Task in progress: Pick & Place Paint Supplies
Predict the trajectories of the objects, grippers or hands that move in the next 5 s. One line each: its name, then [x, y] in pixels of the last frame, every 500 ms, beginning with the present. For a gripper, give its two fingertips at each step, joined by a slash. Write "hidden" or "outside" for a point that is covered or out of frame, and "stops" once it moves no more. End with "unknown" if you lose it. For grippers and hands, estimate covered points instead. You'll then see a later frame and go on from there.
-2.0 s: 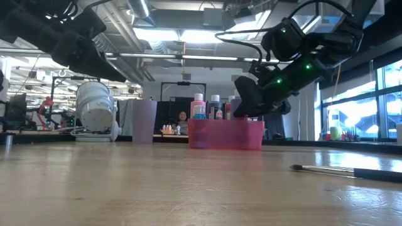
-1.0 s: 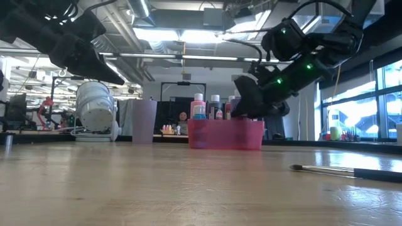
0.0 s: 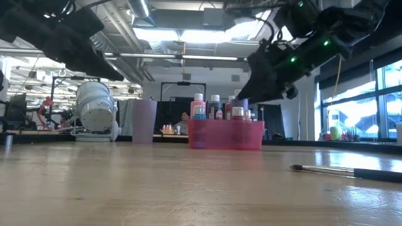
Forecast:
robot's left gripper: [124, 79]/[121, 77] [123, 72]/[119, 68] [121, 73]/[116, 68] [120, 75]/[115, 71] [119, 75]/[114, 70] [118, 73]/[111, 66] [119, 70]/[113, 62] [121, 54]/[113, 43] [121, 55]/[112, 44] [120, 55]/[112, 44] [117, 53]/[107, 40]
robot's right gripper: [237, 98]/[247, 102] [259, 46]/[253, 72] [281, 3]/[275, 33] [300, 52]/[302, 75] [304, 103]/[306, 112] [296, 120]/[298, 125] [290, 140]/[292, 141] [299, 172]/[300, 167] [291, 176]/[294, 171] [283, 174]/[285, 170] [275, 171]/[276, 169]

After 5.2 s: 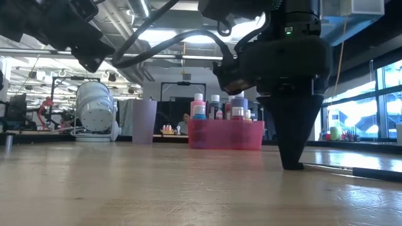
black-handled paintbrush: [360, 172] [360, 172] [364, 172] [369, 172] [373, 173] [374, 173] [380, 173] [292, 106] [203, 39] [153, 10] [129, 7]
robot's left gripper: [114, 51]/[103, 37] [111, 49]/[100, 35] [108, 47]/[96, 33] [107, 46]/[93, 32] [107, 46]/[94, 32] [107, 46]/[94, 32] [107, 46]/[94, 32] [107, 45]/[94, 31] [116, 14]/[101, 0] outside outside
robot's right gripper: [276, 171]/[277, 170] [286, 173]/[287, 172] [299, 175]/[300, 174] [303, 176]/[304, 175] [315, 177]/[316, 176] [315, 177]/[316, 176] [320, 176]/[320, 176] [297, 133]/[297, 133] outside outside outside

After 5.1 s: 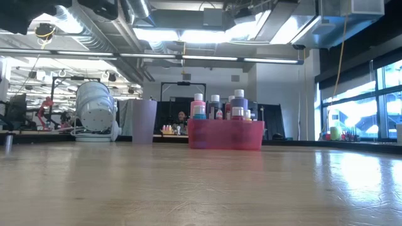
black-handled paintbrush: [124, 6] [123, 8] [122, 9] [125, 12] [128, 16] [128, 19] [128, 22] [137, 67] [144, 85] [147, 95] hidden
robot's left gripper: outside outside outside outside outside [139, 7]/[139, 7] [132, 1]/[132, 0] [141, 51]/[141, 50] [153, 75]/[153, 75] [152, 84]/[153, 84] [151, 86]/[153, 86]
robot's right gripper: outside outside outside outside outside outside outside outside [229, 7]/[246, 5] [232, 15]/[248, 12] [232, 15]/[249, 12]

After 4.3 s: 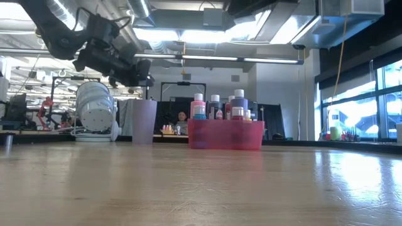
robot's left gripper: [152, 83]/[153, 83] [152, 86]/[154, 85] [151, 84]/[153, 83] [154, 37]/[155, 34] outside outside outside outside outside outside outside
robot's right gripper: [231, 13]/[248, 10] [232, 15]/[249, 12] [233, 17]/[249, 14] [234, 19]/[250, 16] [236, 25]/[251, 22] [234, 26]/[251, 25] [230, 26]/[247, 26] [229, 26]/[247, 26] [215, 29]/[235, 33] [185, 46]/[209, 53] [136, 23]/[166, 39]

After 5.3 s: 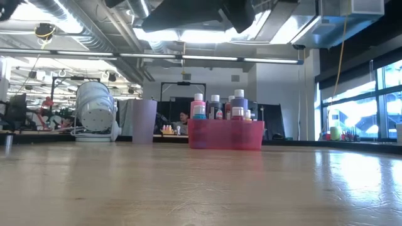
robot's right gripper: [113, 4]/[146, 28] [112, 6]/[145, 28] [108, 14]/[141, 35] [105, 11]/[138, 35] [99, 8]/[134, 35] [100, 13]/[134, 38] [102, 16]/[134, 40] [102, 17]/[135, 41] stops

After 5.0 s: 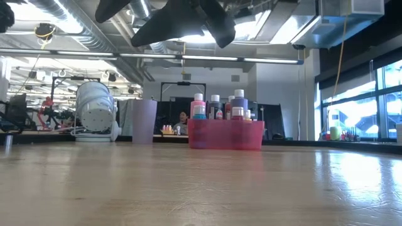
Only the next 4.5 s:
robot's right gripper: [103, 19]/[135, 42] [101, 20]/[133, 42] [99, 26]/[130, 48] [99, 27]/[129, 47] [100, 29]/[129, 48] [94, 29]/[124, 49] [90, 24]/[122, 46] [91, 25]/[122, 46] [80, 8]/[113, 32] outside/[105, 1]

